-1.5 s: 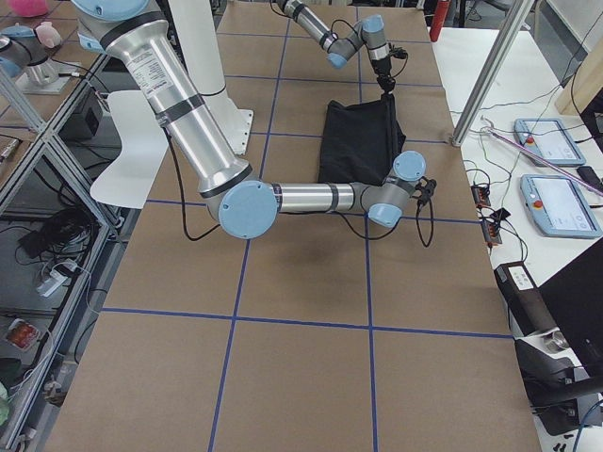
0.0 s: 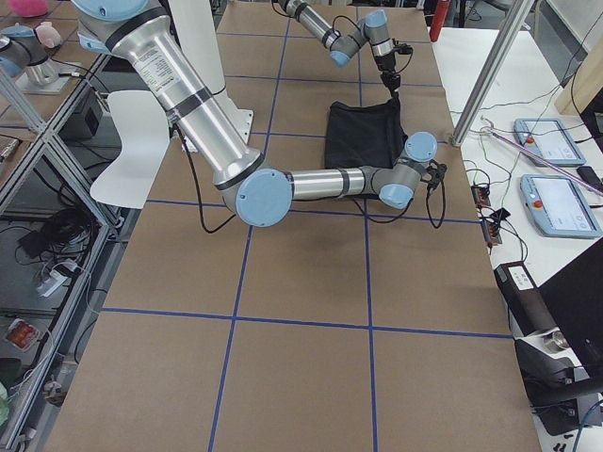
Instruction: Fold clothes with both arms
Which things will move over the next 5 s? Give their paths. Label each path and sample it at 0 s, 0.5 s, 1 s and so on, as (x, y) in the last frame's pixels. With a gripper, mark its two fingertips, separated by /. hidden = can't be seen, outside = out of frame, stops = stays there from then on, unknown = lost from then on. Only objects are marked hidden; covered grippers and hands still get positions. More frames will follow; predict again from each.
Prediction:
black garment: (367, 146) (367, 148) (368, 151) (369, 153) (369, 153) (369, 153) (369, 153) (363, 154) (352, 156) (329, 153) (311, 150)
robot's left gripper: (394, 97)/(396, 97) (395, 85)/(405, 87) (395, 79)/(405, 80) stops
robot's right gripper: (403, 176)/(402, 179) (405, 159)/(395, 180) (375, 156)/(363, 175) (348, 163)/(336, 181) (340, 170)/(329, 188) (337, 174)/(325, 192) (338, 176)/(327, 192) (329, 181)/(327, 183) (302, 165)/(302, 166) (272, 137)/(271, 138) (253, 109)/(252, 110)

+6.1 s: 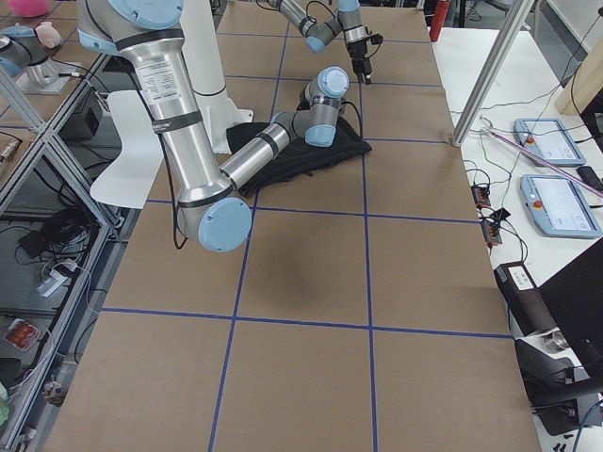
black garment: (295, 147) (295, 147) (295, 147) (295, 147) (295, 146) (301, 145) (322, 140) (333, 138) (339, 138) (345, 138) (345, 138)
robot's left gripper: (360, 84)/(367, 85) (338, 96)/(343, 98) (332, 104)/(336, 107) (331, 108)/(334, 110) (331, 109)/(332, 110) (338, 104)/(339, 104) (371, 105)/(371, 105) (389, 105)/(390, 106) (400, 109)/(401, 109) (402, 109)/(402, 109) (405, 100)/(410, 102)
robot's right gripper: (307, 94)/(296, 116) (323, 96)/(311, 118) (325, 97)/(314, 120) (326, 97)/(314, 120) (326, 98)/(315, 121) (327, 98)/(316, 121) (332, 101)/(320, 124) (334, 101)/(322, 124) (337, 103)/(324, 126) (340, 105)/(327, 128) (338, 108)/(327, 130)

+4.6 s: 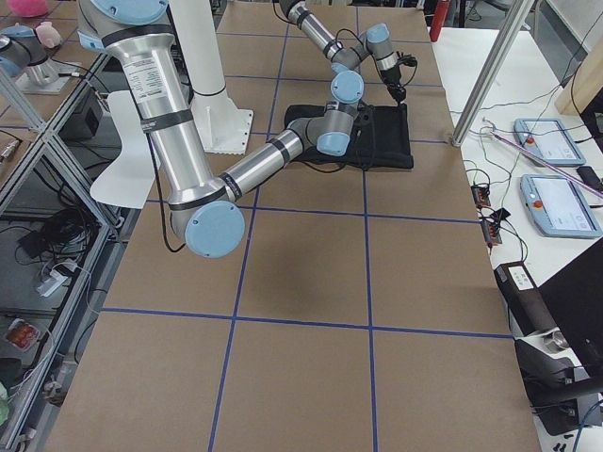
robot's left gripper: (402, 108)/(403, 108) (406, 98)/(411, 100) (403, 79)/(410, 81) (397, 71)/(402, 73) (393, 72)/(398, 74) stops
robot's right gripper: (340, 106)/(327, 128) (338, 108)/(326, 131) (331, 113)/(323, 136) (322, 123)/(315, 142) (317, 134)/(314, 147) (321, 144)/(321, 151) (325, 145)/(325, 151) stops

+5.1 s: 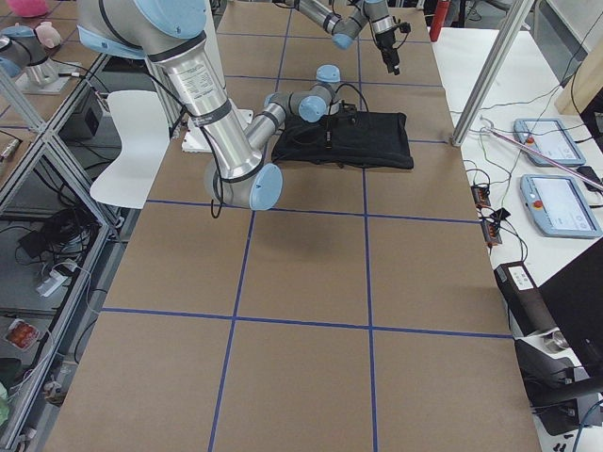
black garment: (344, 138) (344, 138) (344, 139) (344, 139) (344, 139) (339, 147) stops
robot's right gripper: (328, 144)/(328, 150) (330, 147)/(330, 151) (330, 148)/(330, 153) (331, 150)/(331, 151) (334, 152)/(334, 153) (329, 170)/(329, 171) (325, 166)/(325, 174) (314, 149)/(312, 166) (298, 152)/(295, 166) (292, 159)/(290, 173) (291, 168)/(289, 181)

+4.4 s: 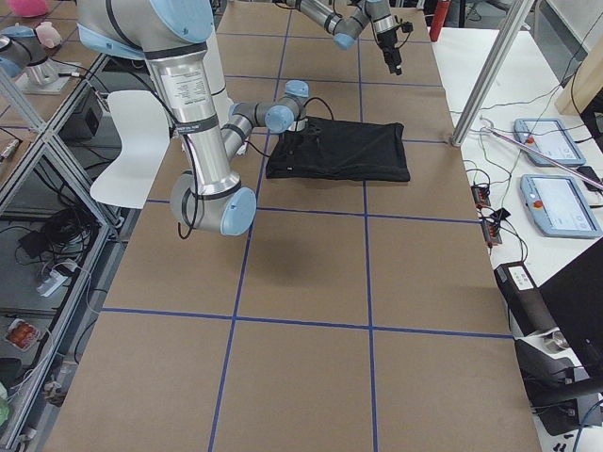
robot's left gripper: (393, 73)/(399, 75) (393, 74)/(399, 75) (393, 74)/(399, 76) (393, 75)/(399, 77) (394, 75)/(400, 76) (397, 73)/(403, 73) (400, 70)/(406, 70) stops
robot's right gripper: (292, 158)/(290, 172) (291, 167)/(289, 180) (293, 176)/(292, 190) (295, 184)/(296, 198) (301, 171)/(302, 186) (318, 155)/(321, 170) (332, 159)/(336, 172) (333, 167)/(337, 180) (337, 171)/(343, 184) (343, 190)/(350, 204) (352, 177)/(360, 192)

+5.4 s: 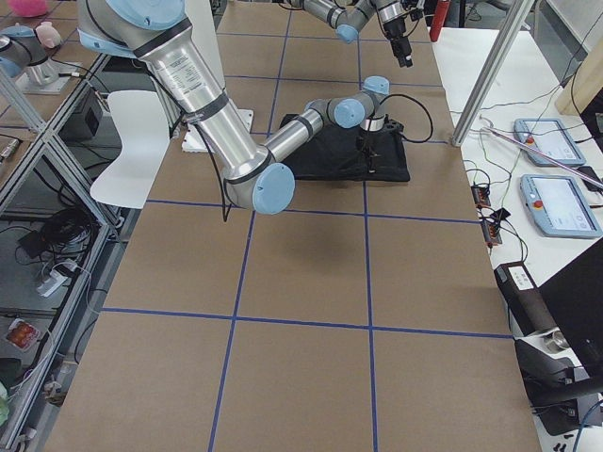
robot's right gripper: (360, 162)/(369, 176) (369, 166)/(379, 179) (369, 164)/(378, 177) (366, 166)/(375, 179) (369, 175)/(378, 188) (374, 194)/(384, 210) (377, 181)/(387, 197) (379, 164)/(391, 177) (382, 174)/(393, 187) (389, 191)/(401, 204) (391, 190)/(404, 204)

